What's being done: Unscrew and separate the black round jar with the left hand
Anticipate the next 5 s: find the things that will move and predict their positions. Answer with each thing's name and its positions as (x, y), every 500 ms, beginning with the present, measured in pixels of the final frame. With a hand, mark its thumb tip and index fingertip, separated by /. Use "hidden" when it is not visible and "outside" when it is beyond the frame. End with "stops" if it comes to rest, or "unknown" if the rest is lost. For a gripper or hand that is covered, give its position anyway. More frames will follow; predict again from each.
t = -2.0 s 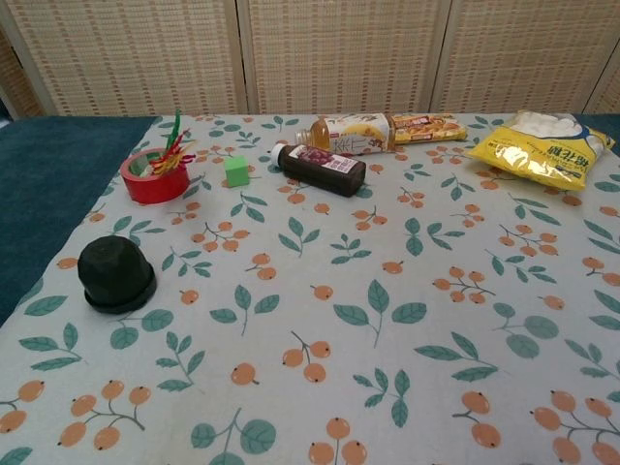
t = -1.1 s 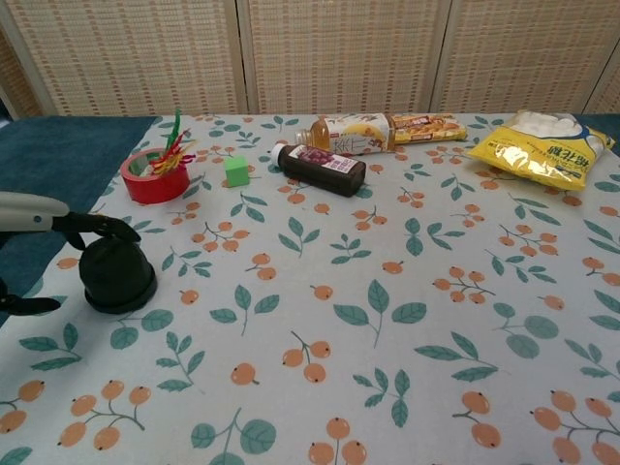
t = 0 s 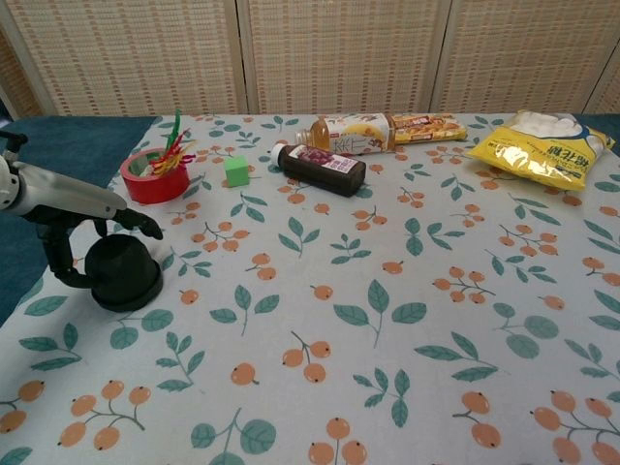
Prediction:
black jar cover: (122, 269) (122, 269) (113, 274) (112, 276) (105, 275) (87, 234) (100, 213) (118, 213) (131, 216) (138, 182) (110, 196)
black round jar base: (127, 285) (127, 285) (119, 291) (118, 292) (113, 291) (100, 249) (114, 230) (130, 229) (145, 233) (158, 201) (124, 211)
left robot hand: (98, 282)/(161, 237) (101, 294)/(162, 247) (92, 294)/(146, 262) (89, 300)/(145, 261) (79, 297)/(141, 257) (63, 256)/(126, 214) (77, 234)/(139, 192) (99, 234)/(151, 193) (109, 239)/(168, 196) (116, 210)/(180, 161) (90, 218)/(143, 177)

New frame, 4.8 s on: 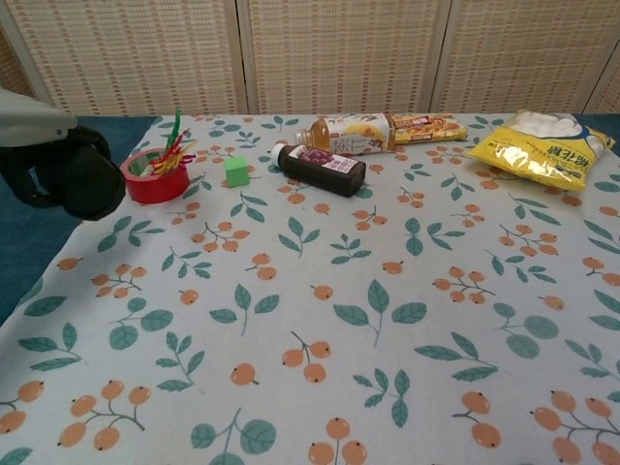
black jar cover: (79, 178) (157, 224) (136, 264) (133, 270) (138, 270) (136, 271) (147, 270) stops
black round jar base: (93, 192) (170, 240) (144, 277) (139, 283) (145, 284) (144, 283) (153, 282) stops
left robot hand: (62, 200)/(109, 161) (133, 246)/(194, 202) (112, 280)/(168, 243) (110, 292)/(179, 237) (114, 291)/(184, 234) (114, 292)/(182, 236) (133, 299)/(198, 239) (142, 297)/(209, 229) (137, 291)/(205, 219) (124, 285)/(184, 229) (124, 283)/(172, 243)

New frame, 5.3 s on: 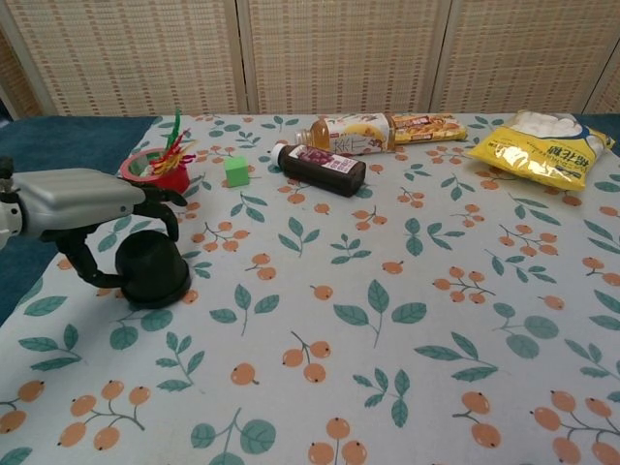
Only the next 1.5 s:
black jar cover: (151, 266) (140, 218) (98, 232) (88, 243)
left robot hand: (127, 280)/(175, 240) (113, 232)/(163, 188) (76, 245)/(127, 196) (73, 233)/(127, 171)

